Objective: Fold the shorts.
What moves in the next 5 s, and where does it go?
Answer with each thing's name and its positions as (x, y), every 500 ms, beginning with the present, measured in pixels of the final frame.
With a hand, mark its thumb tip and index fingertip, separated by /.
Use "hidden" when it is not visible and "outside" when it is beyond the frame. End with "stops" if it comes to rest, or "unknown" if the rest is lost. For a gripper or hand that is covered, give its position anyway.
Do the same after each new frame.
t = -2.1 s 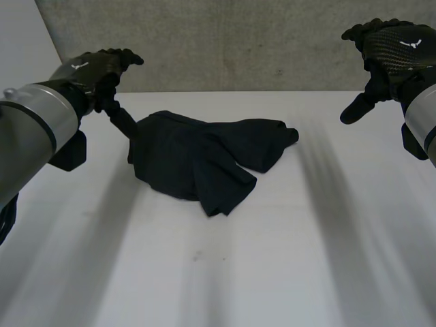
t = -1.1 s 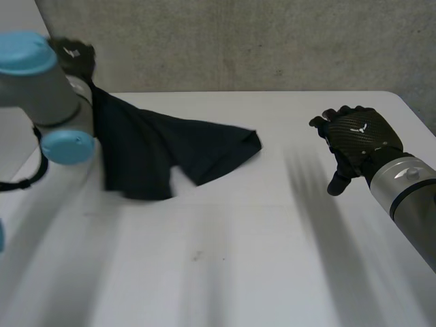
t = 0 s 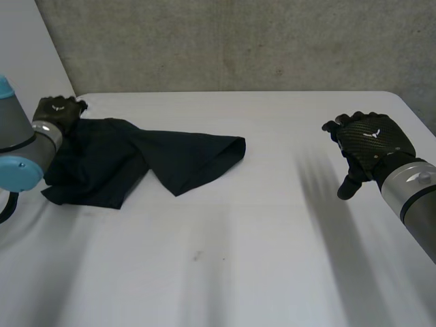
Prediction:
dark shorts: (133, 162) (133, 159) (255, 160) (252, 182) (249, 205) (256, 231) (262, 246) (262, 244) (276, 199) (276, 200) (277, 190)
left robot hand: (75, 144)/(86, 108) (92, 114)/(95, 104) (294, 202)/(311, 191) (283, 241)/(328, 206) (271, 280)/(346, 221) (211, 270)/(256, 208) (167, 259)/(186, 204) (164, 267)/(187, 225) (169, 266)/(191, 209) (226, 255)/(236, 218) (258, 225)/(261, 204)
right robot hand: (341, 196)/(324, 127) (340, 199)/(322, 131) (374, 176)/(363, 106) (359, 165)/(344, 91) (344, 153)/(324, 77) (349, 221)/(321, 147) (336, 261)/(306, 196) (286, 232)/(266, 183) (304, 163)/(294, 116) (341, 212)/(327, 174) (377, 221)/(362, 194)

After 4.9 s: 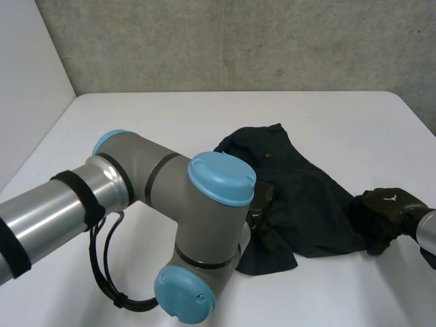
dark shorts: (276, 200) (279, 146) (218, 163) (234, 188) (240, 197) (240, 196) (240, 194) (246, 218) (251, 215) (249, 34) (236, 155)
left robot hand: (271, 247)/(272, 225) (206, 140)/(213, 123) (138, 53)/(153, 31) (160, 89)/(166, 40) (163, 132)/(168, 74) (157, 191)/(165, 150) (151, 249)/(162, 225) (142, 280)/(159, 252) (158, 229)/(173, 201) outside (154, 181)/(163, 157)
right robot hand: (371, 251)/(354, 221) (402, 101)/(394, 85) (385, 17)/(375, 3) (326, 82)/(318, 36) (313, 146)/(299, 97) (317, 198)/(302, 161) (320, 249)/(305, 225) (352, 268)/(330, 240) (354, 228)/(332, 201) outside (320, 182)/(305, 155)

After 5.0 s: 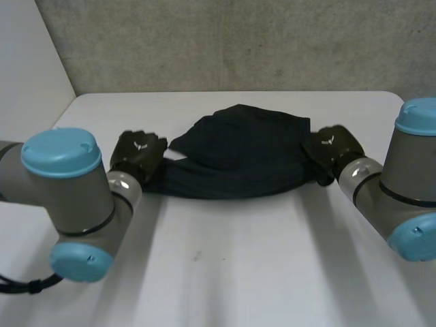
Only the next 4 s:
dark shorts: (236, 155) (255, 232) (259, 185) (264, 177) (265, 178) (272, 185) (278, 192) (264, 196) (264, 196)
left robot hand: (154, 181)/(163, 157) (155, 294)/(176, 262) (192, 142)/(203, 123) (203, 143)/(215, 95) (181, 152)/(190, 93) (175, 177)/(186, 118) (177, 164)/(187, 99) (223, 156)/(234, 91) (236, 202)/(247, 154)
right robot hand: (320, 182)/(305, 155) (360, 287)/(327, 260) (339, 162)/(323, 139) (341, 139)/(335, 87) (350, 196)/(341, 155) (343, 204)/(336, 178) (288, 182)/(271, 139) (295, 156)/(282, 94) (298, 186)/(286, 136)

